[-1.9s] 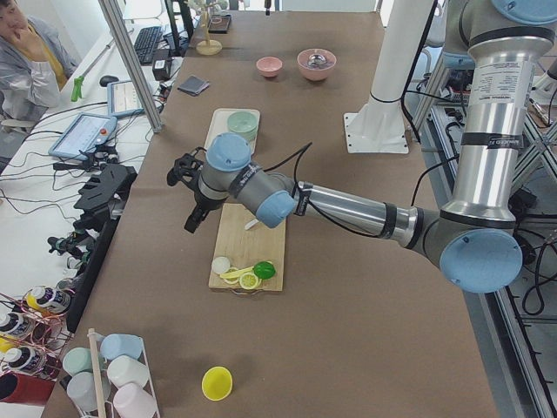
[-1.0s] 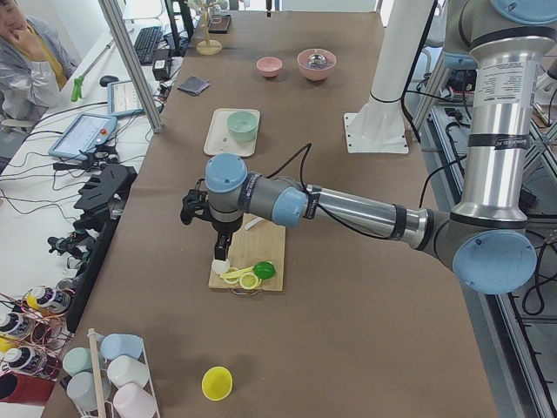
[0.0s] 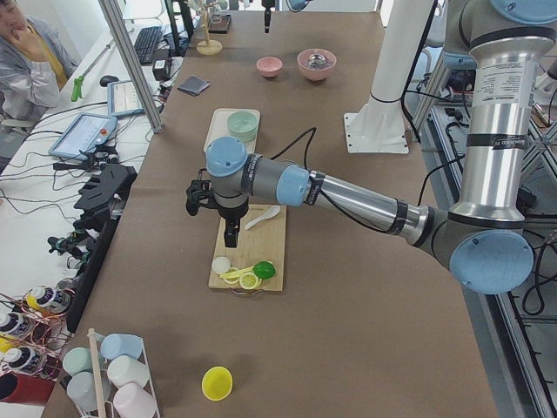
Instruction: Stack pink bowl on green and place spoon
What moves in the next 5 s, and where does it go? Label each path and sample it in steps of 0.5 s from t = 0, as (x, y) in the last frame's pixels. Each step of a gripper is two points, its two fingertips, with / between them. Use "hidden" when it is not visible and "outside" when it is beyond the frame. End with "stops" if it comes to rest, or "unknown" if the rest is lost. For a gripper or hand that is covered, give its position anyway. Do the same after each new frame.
small pink bowl: (269, 67) (269, 67) (269, 67) (267, 67) (258, 68) (249, 69) (247, 82) (246, 97) (245, 110) (244, 114) (242, 119)
left gripper: (231, 247)/(231, 244) (231, 243)/(232, 240) (232, 239)/(233, 236) (234, 233)/(235, 230) (240, 224)/(242, 221) (246, 214)/(248, 211) (249, 215)/(252, 213) (251, 220)/(254, 217) (253, 224)/(256, 221) stops
right gripper: (266, 33)/(268, 32) (267, 44)/(268, 43) (268, 55)/(269, 53) (266, 63)/(267, 61) (260, 64)/(261, 62) (254, 65)/(255, 63) (252, 77)/(254, 75) (252, 92)/(255, 89) (251, 103)/(254, 100) (248, 106)/(253, 103) (245, 108)/(251, 105)

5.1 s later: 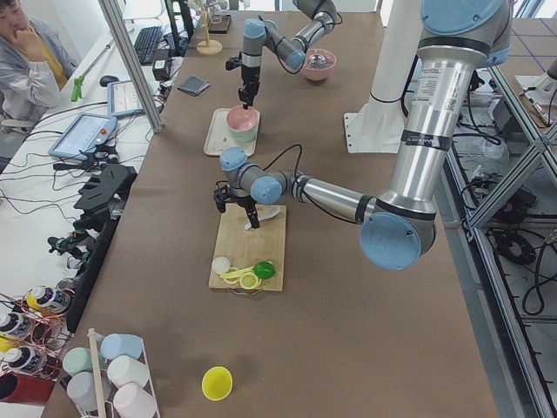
white spoon: (264, 216) (263, 215) (257, 192) (247, 154) (238, 123) (238, 126) stops
left gripper: (254, 228)/(258, 226) (257, 222)/(260, 220) (252, 195)/(255, 193) (243, 156)/(246, 153) (235, 122)/(239, 119) (235, 121)/(240, 119) (237, 147)/(242, 144) (240, 199)/(243, 196) (243, 250)/(244, 246) (244, 285)/(245, 282) (248, 287)/(249, 284)
right gripper: (245, 109)/(251, 105) (243, 106)/(253, 101) (245, 92)/(255, 87) (250, 73)/(258, 67) (254, 56)/(260, 50) (257, 55)/(262, 48) (258, 48)/(263, 42) (259, 37)/(262, 33) (260, 26)/(262, 24) (263, 22)/(265, 22) (263, 22)/(266, 22)

